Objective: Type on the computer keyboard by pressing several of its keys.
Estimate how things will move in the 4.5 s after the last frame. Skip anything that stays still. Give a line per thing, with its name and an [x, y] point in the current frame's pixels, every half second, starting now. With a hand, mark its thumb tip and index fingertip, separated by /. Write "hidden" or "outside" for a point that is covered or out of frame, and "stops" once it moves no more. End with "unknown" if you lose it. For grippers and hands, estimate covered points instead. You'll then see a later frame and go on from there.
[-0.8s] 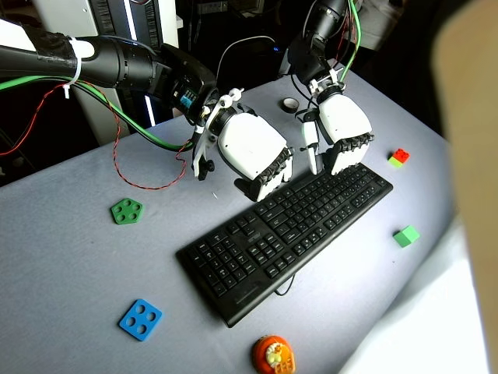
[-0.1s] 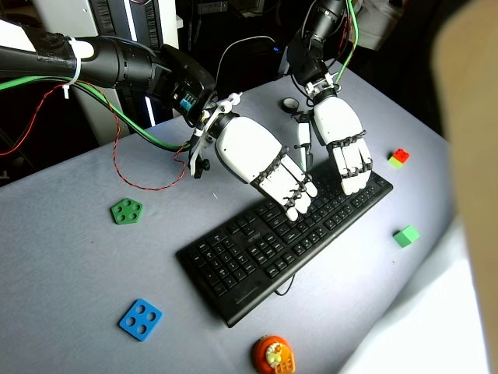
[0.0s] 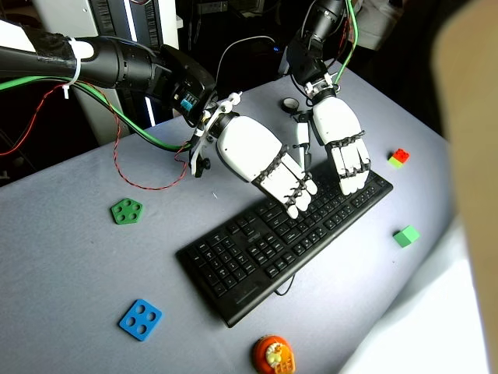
left white five-fingered robot hand: [274, 171]/[314, 192] [284, 178]/[317, 200] [291, 182]/[322, 205] [291, 183]/[320, 206] [291, 175]/[322, 198] [292, 165]/[325, 189] [293, 155]/[328, 180] [289, 154]/[321, 180] [287, 154]/[320, 177] [287, 154]/[319, 176]
right white five-fingered robot hand: [303, 171]/[346, 194] [299, 169]/[337, 194] [299, 169]/[337, 194] [301, 170]/[334, 194] [300, 171]/[332, 196] [299, 172]/[332, 198] [297, 173]/[331, 199] [297, 178]/[331, 205] [300, 173]/[338, 201] [310, 160]/[348, 194]

